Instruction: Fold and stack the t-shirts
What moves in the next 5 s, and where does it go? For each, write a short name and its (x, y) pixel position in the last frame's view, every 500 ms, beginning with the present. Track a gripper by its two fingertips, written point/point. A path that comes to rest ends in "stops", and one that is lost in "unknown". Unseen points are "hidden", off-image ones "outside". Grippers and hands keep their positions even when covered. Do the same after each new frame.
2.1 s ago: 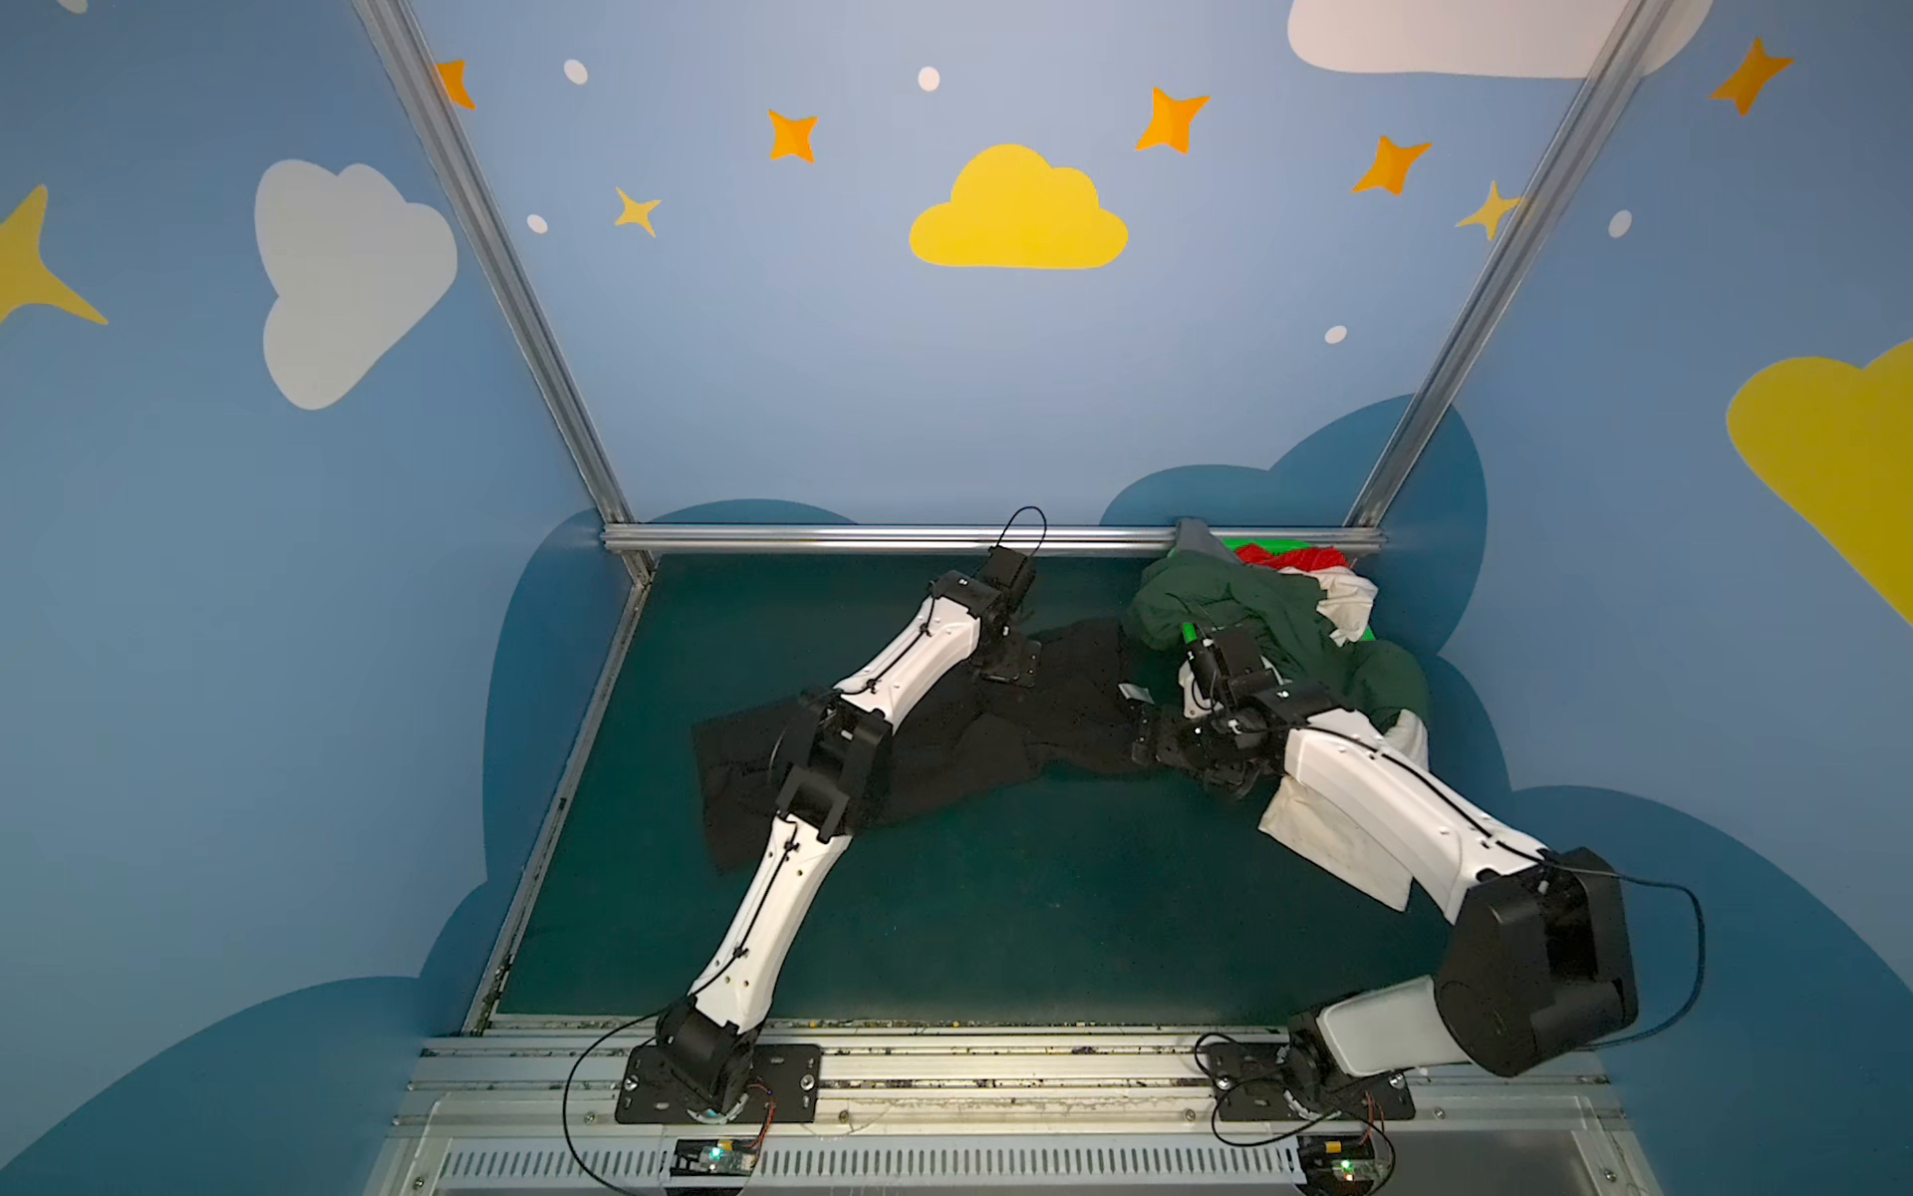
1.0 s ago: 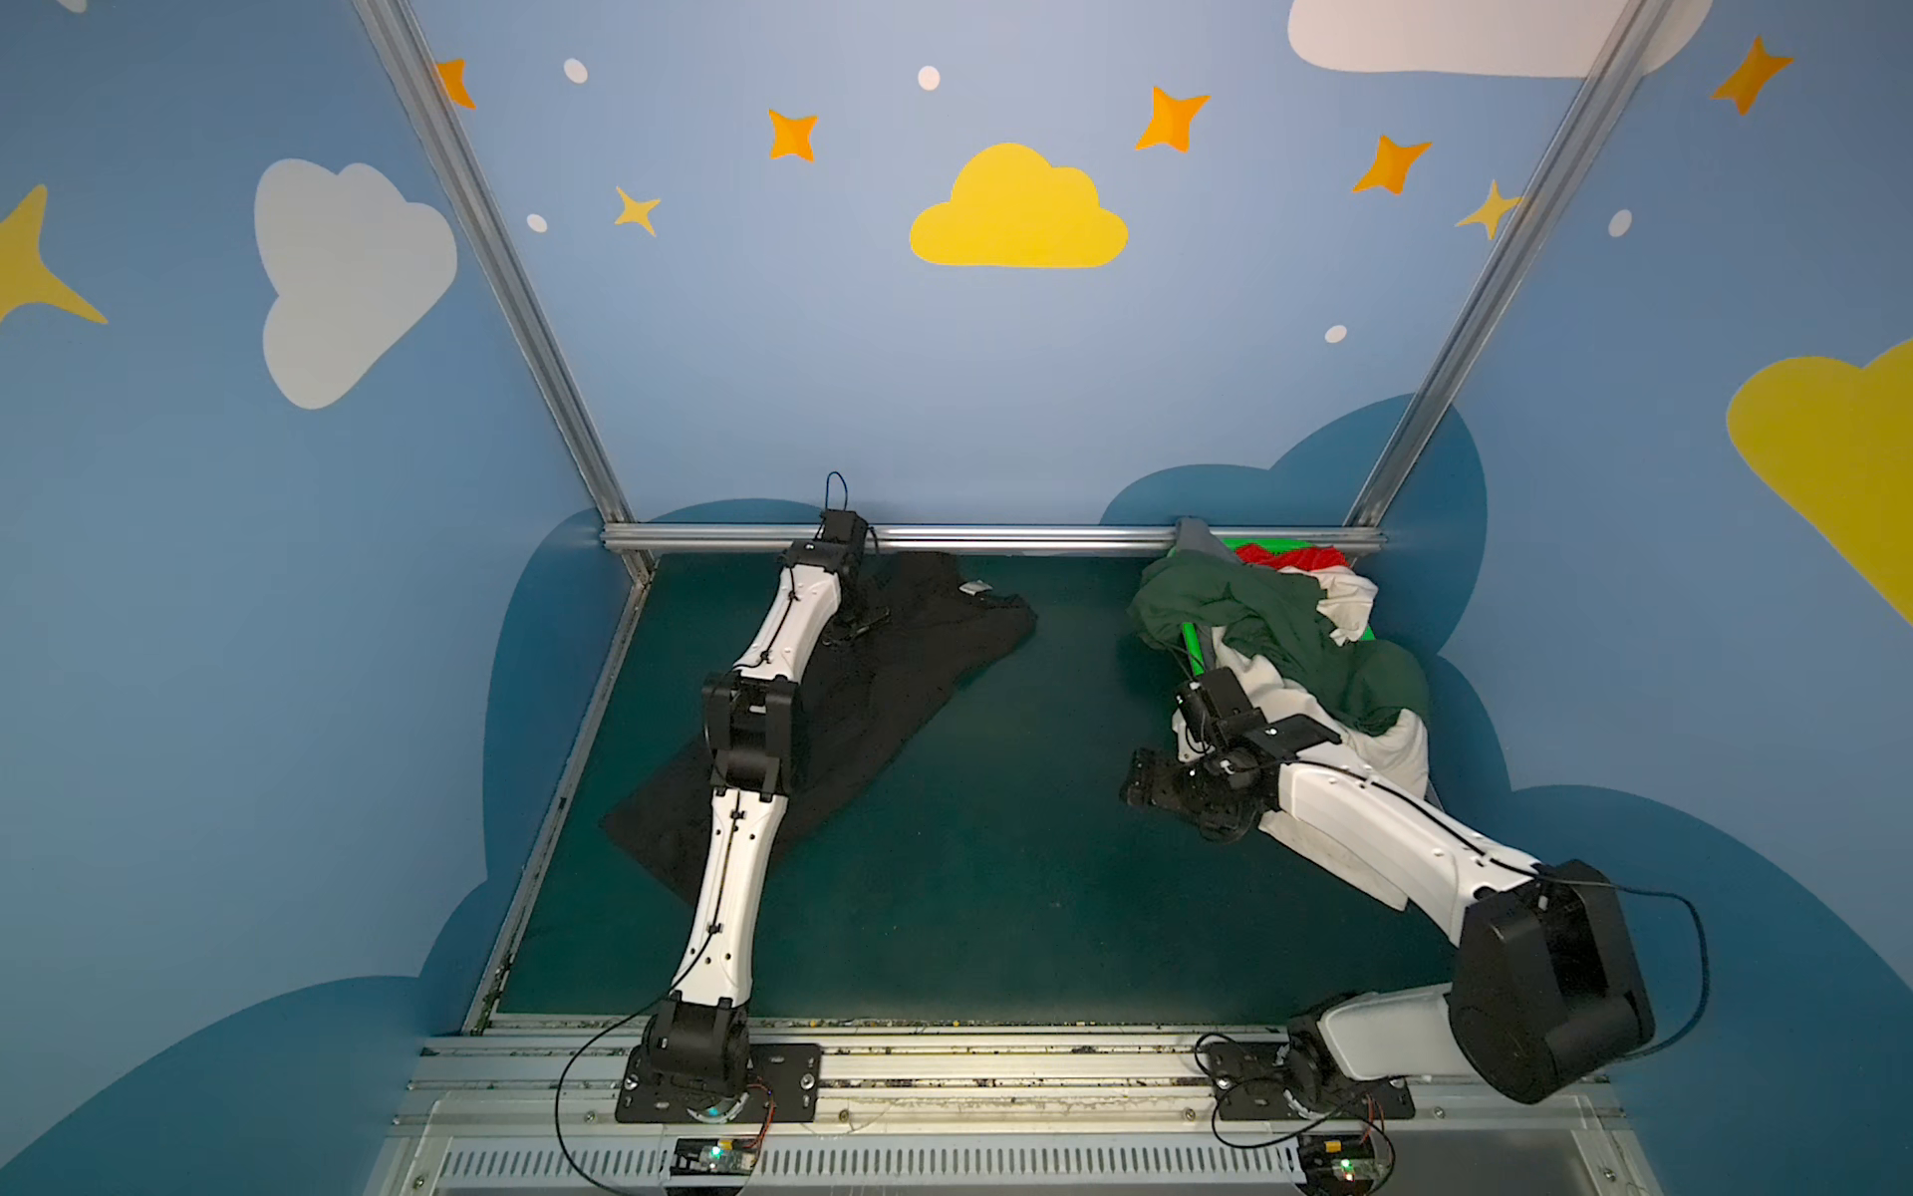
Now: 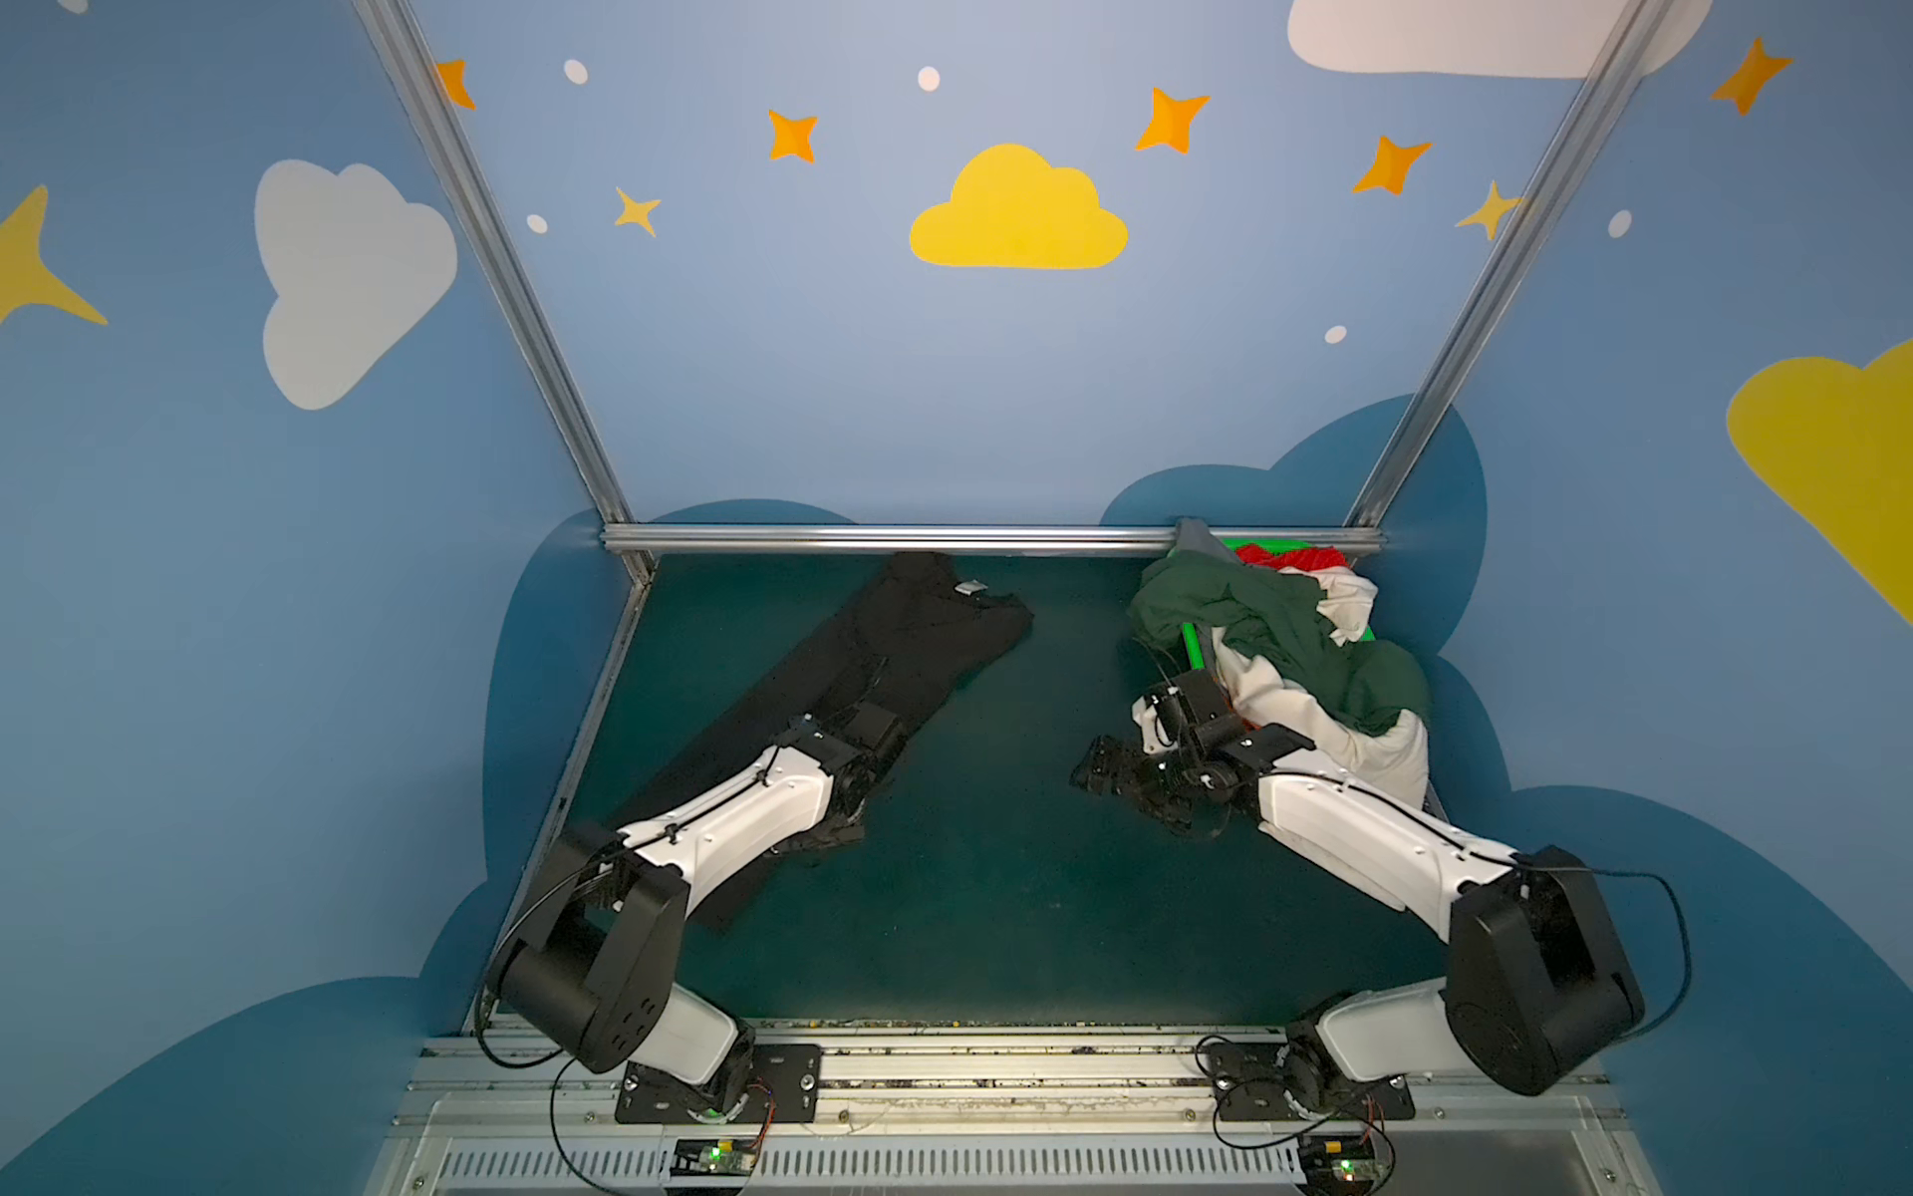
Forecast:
black t-shirt: (828, 712) (828, 712) (831, 716) (836, 721) (844, 721) (856, 722) (889, 728) (922, 735) (951, 742) stops
left gripper: (855, 834)/(819, 849) (852, 855)/(810, 867) (843, 835)/(803, 850) (841, 813)/(804, 832) (849, 805)/(810, 826) (857, 804)/(819, 825) (875, 826)/(844, 849) (893, 848)/(869, 873) (909, 869)/(891, 895) (909, 885)/(893, 906) (903, 900)/(892, 915)
right gripper: (1097, 742)/(1073, 780) (1097, 745)/(1073, 783) (1100, 749)/(1076, 791) (1098, 750)/(1074, 792) (1105, 749)/(1080, 790) (1113, 749)/(1086, 790) (1096, 781)/(1074, 819) (1079, 813)/(1062, 848) (1064, 842)/(1053, 875) (1066, 860)/(1060, 889) (1072, 880)/(1069, 903)

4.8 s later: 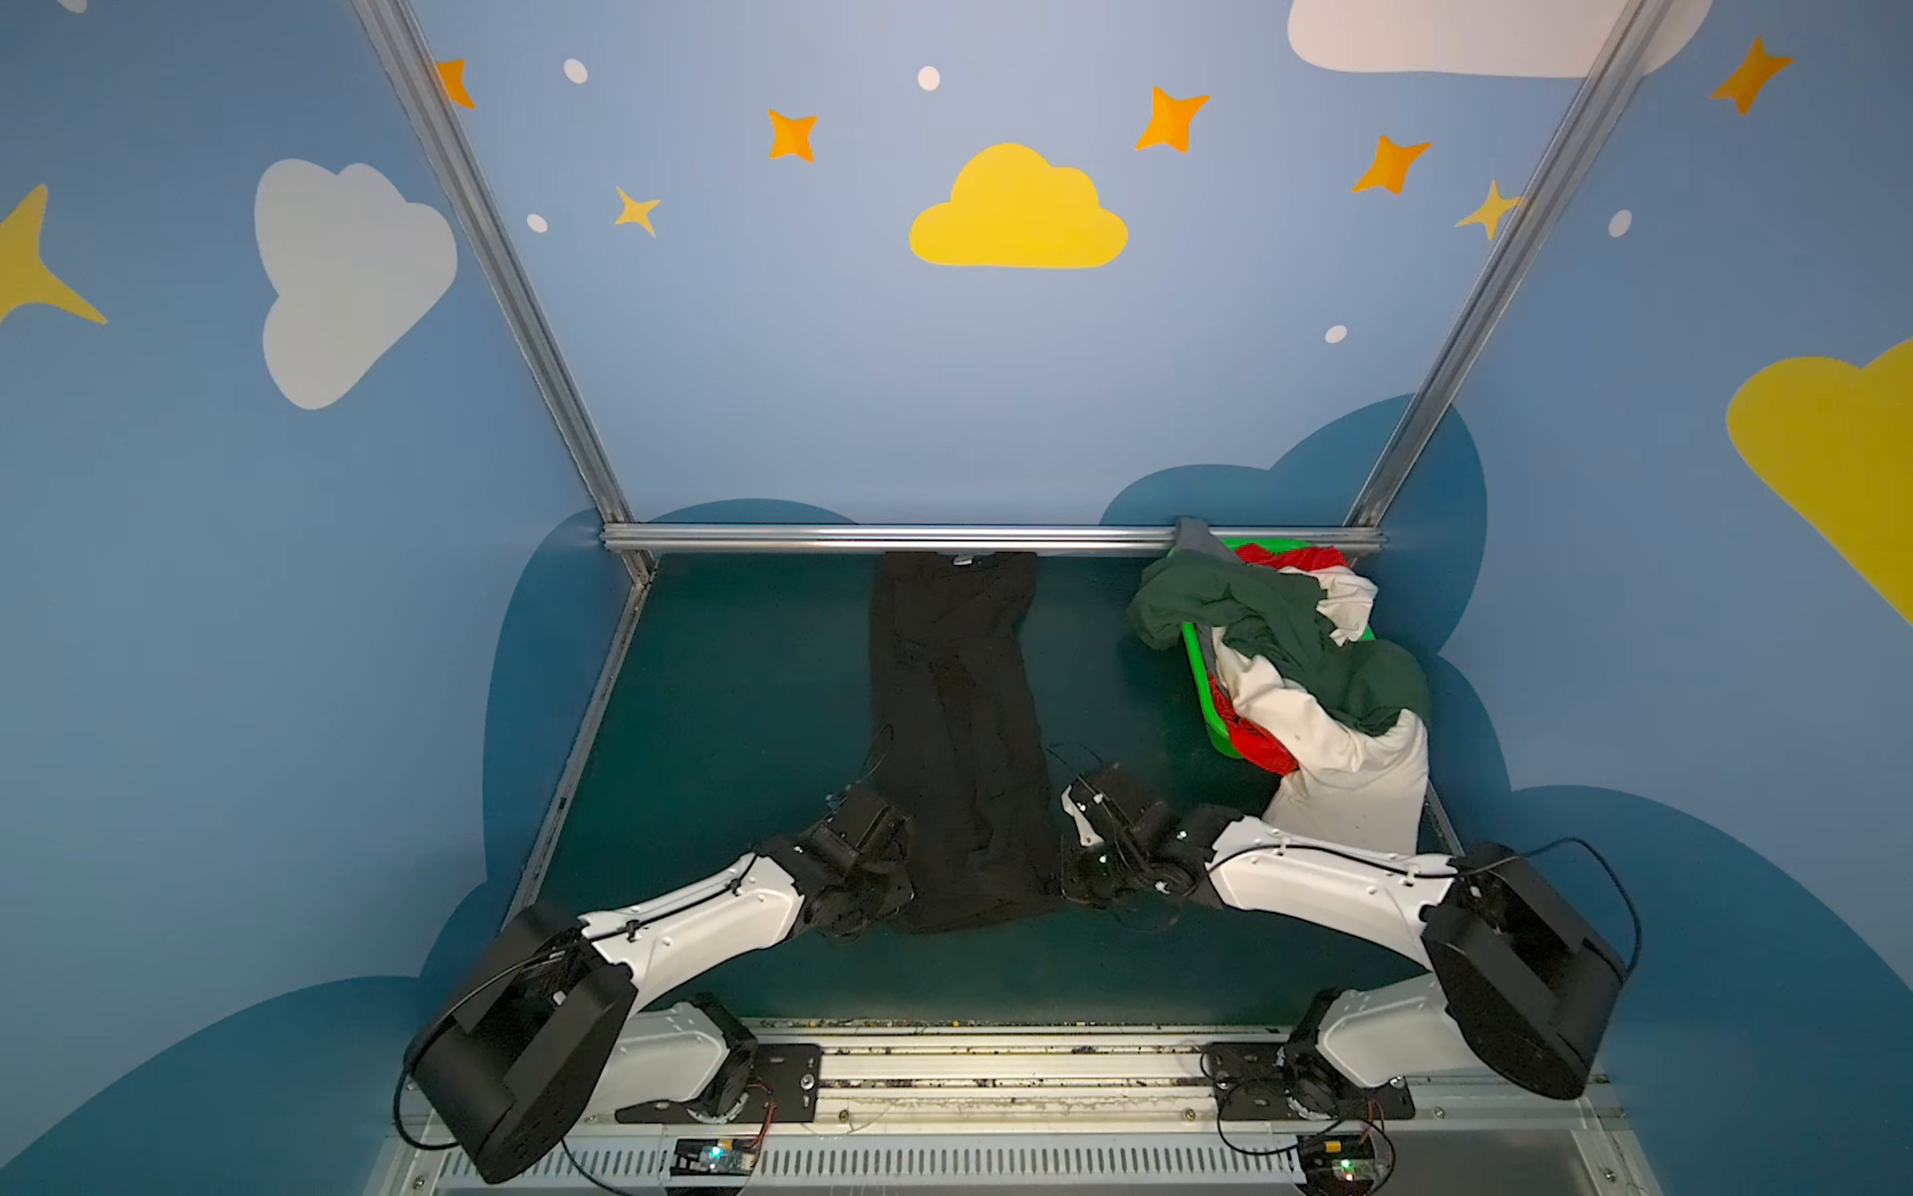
black t-shirt: (962, 745) (968, 747) (970, 754) (971, 756) (968, 729) (965, 710) (965, 706) stops
left gripper: (909, 894)/(894, 912) (895, 908)/(888, 920) (897, 912)/(891, 922) (900, 902)/(894, 911) (902, 804)/(894, 815) (904, 728)/(894, 740) (902, 694)/(890, 708) (902, 718)/(886, 737) (892, 749)/(874, 772) (876, 768)/(858, 792) (873, 783)/(856, 809)
right gripper: (1067, 870)/(1064, 897) (1078, 895)/(1075, 911) (1084, 903)/(1082, 917) (1086, 896)/(1086, 908) (1067, 800)/(1067, 812) (1050, 724)/(1051, 736) (1043, 688)/(1050, 703) (1048, 703)/(1055, 723) (1001, 731)/(1014, 748) (960, 721)/(974, 733) (950, 695)/(965, 709)

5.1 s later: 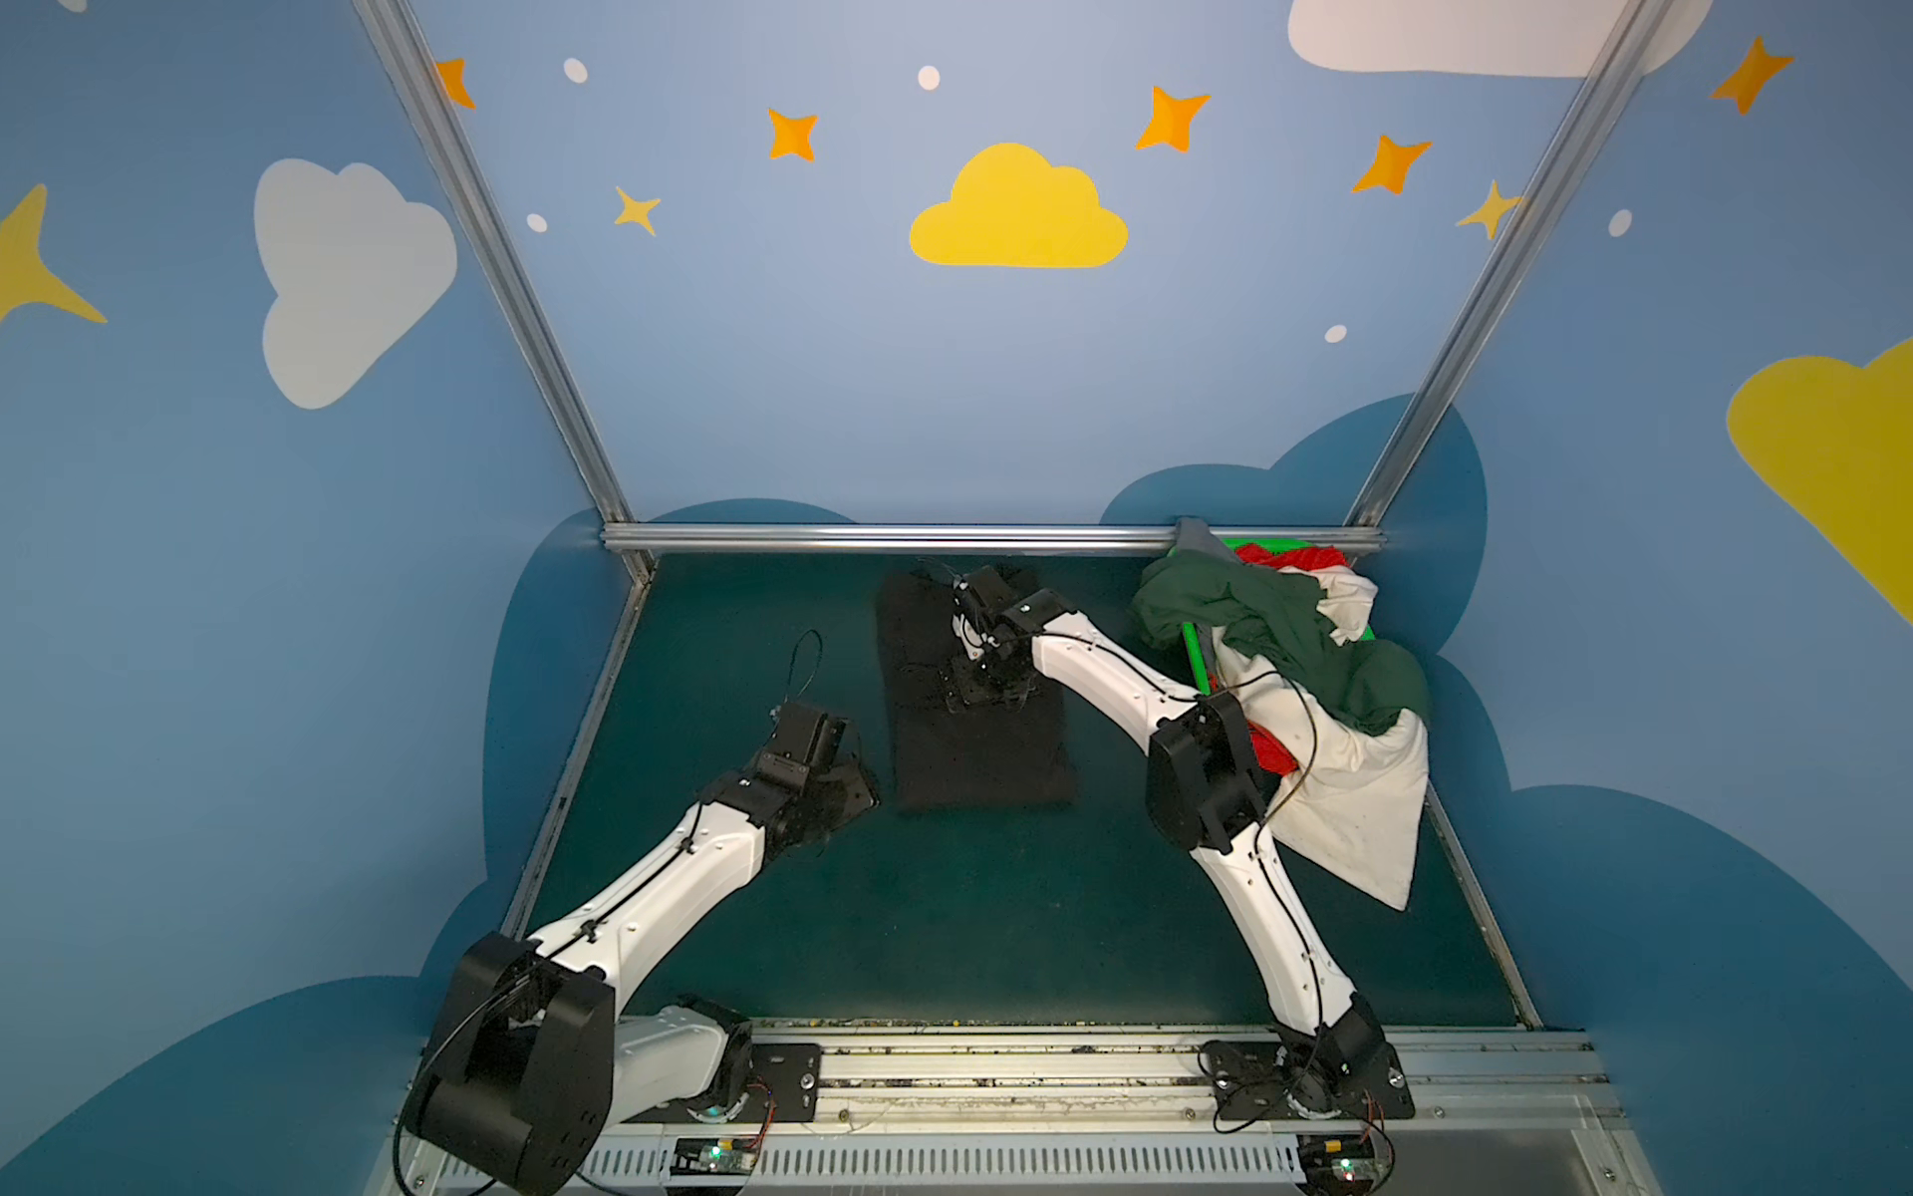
black t-shirt: (974, 691) (974, 691) (974, 691) (974, 691) (974, 691) (974, 691) (966, 703) (983, 733) (984, 767) (979, 750) (973, 742)
left gripper: (873, 786)/(855, 813) (888, 789)/(870, 816) (906, 798)/(891, 819) (919, 788)/(907, 806) (923, 784)/(911, 799) (924, 786)/(914, 798) (918, 801)/(909, 813) (925, 836)/(916, 848) (915, 879)/(906, 891) (919, 806)/(910, 818) (925, 719)/(907, 737)
right gripper: (948, 688)/(962, 703) (1010, 628)/(1016, 658) (1067, 727)/(1067, 759) (1062, 753)/(1057, 781) (1061, 767)/(1058, 783) (1071, 774)/(1069, 786) (1073, 769)/(1073, 780) (1100, 808)/(1100, 820) (1108, 828)/(1108, 840) (1083, 754)/(1085, 766) (1070, 683)/(1067, 707)

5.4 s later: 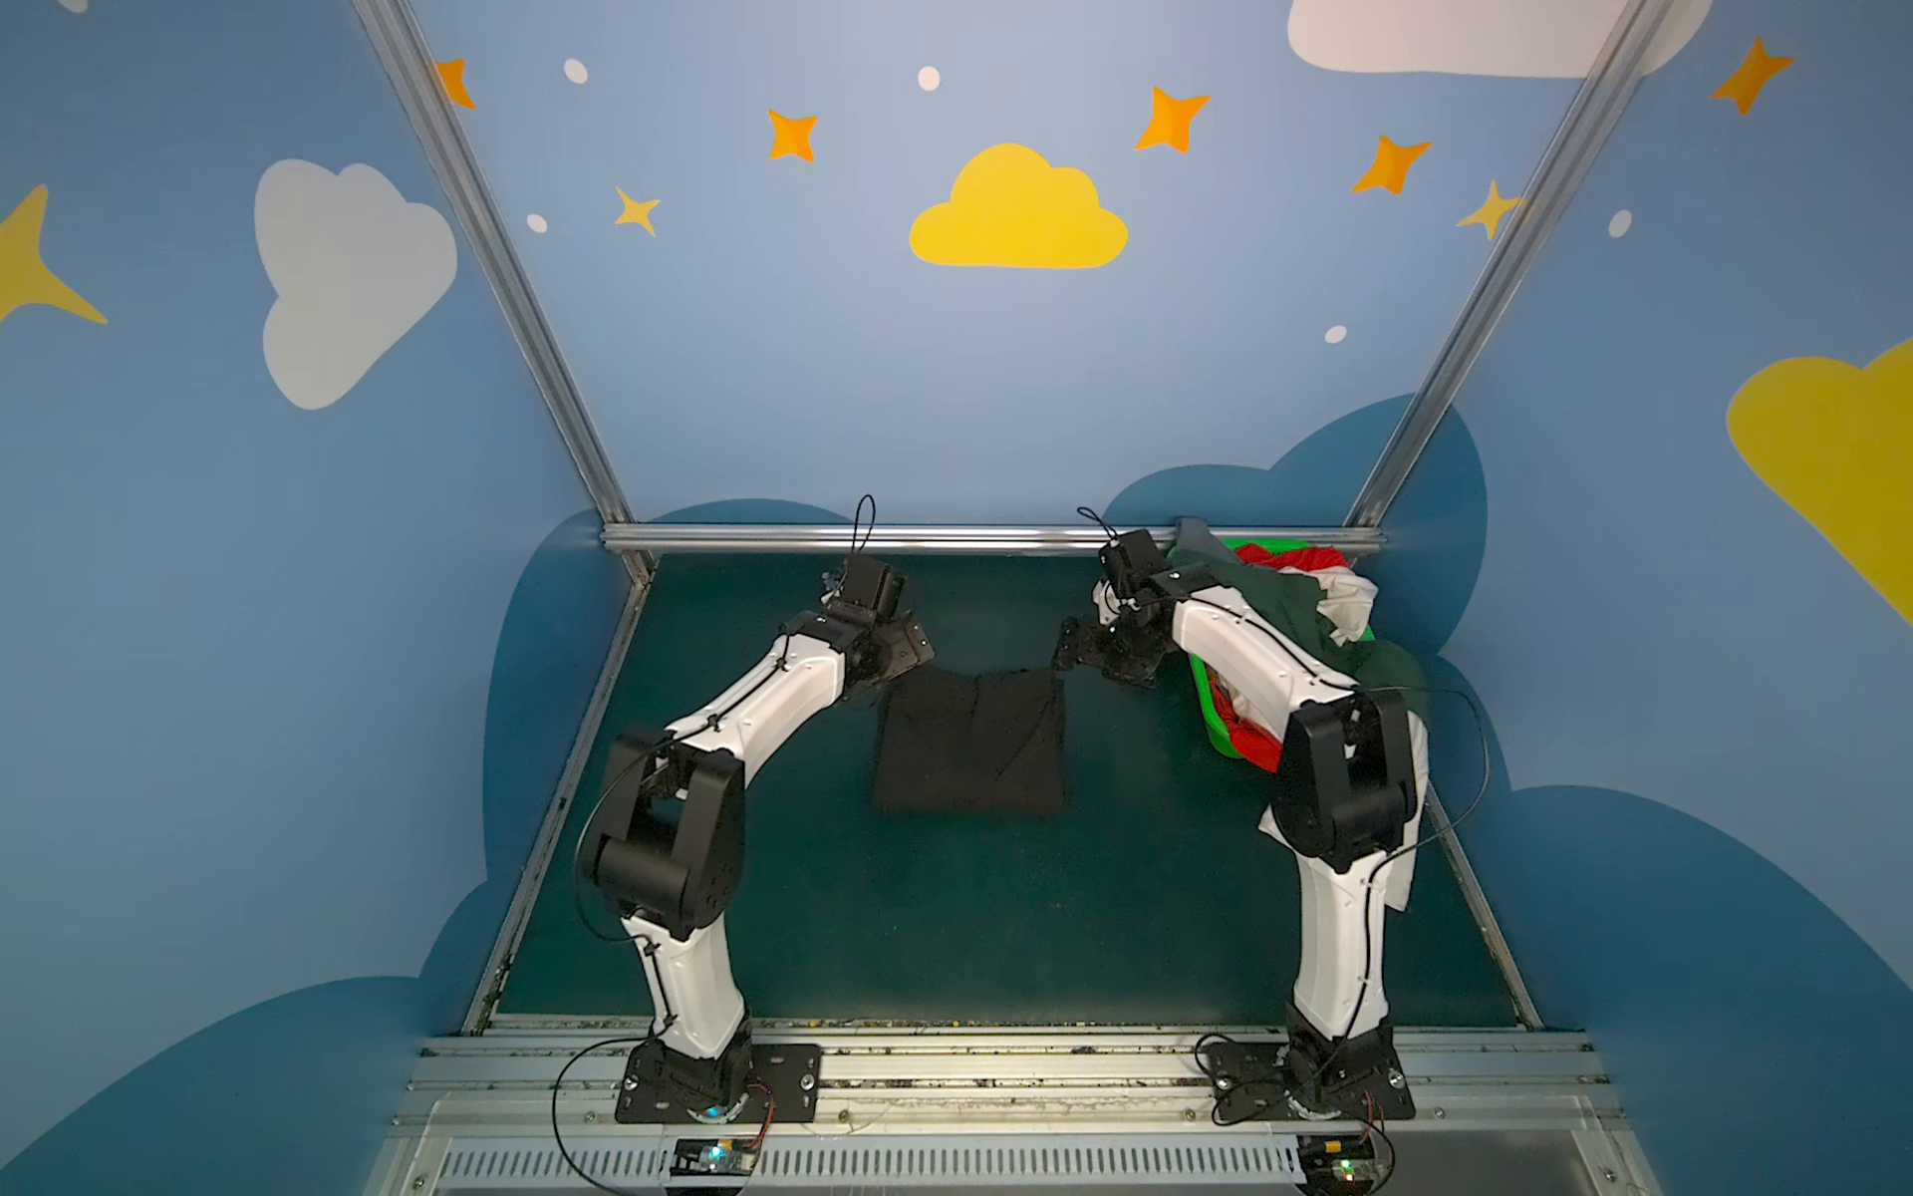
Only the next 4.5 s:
black t-shirt: (968, 739) (965, 736) (948, 721) (849, 655) (765, 643) stops
left gripper: (930, 652)/(903, 676) (926, 725)/(890, 748) (909, 700)/(873, 721) (810, 643)/(783, 658) (729, 625)/(706, 640) (765, 670)/(741, 697) (777, 753)/(747, 777) (781, 753)/(749, 777) (789, 753)/(757, 777) (801, 752)/(771, 776)
right gripper: (1064, 631)/(1055, 667) (1121, 666)/(1106, 702) (1151, 679)/(1136, 712) (1166, 676)/(1151, 712) (1166, 670)/(1154, 706) (1223, 712)/(1207, 750) stops

